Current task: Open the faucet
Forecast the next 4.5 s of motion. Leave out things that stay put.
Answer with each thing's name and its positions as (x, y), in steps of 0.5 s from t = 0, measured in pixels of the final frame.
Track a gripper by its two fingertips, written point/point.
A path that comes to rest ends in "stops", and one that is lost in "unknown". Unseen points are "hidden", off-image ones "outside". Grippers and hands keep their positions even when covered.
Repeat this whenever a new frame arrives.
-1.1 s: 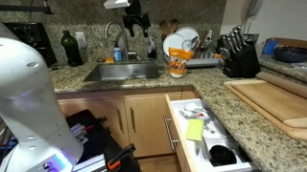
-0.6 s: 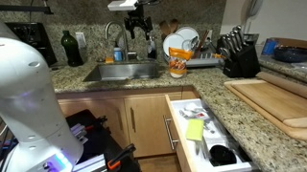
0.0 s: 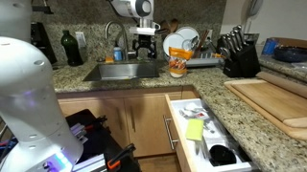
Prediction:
black robot gripper: (137, 58)/(153, 59) (135, 63)/(150, 64) (132, 66)/(145, 66) (131, 63)/(144, 63) (130, 61)/(143, 60) stops

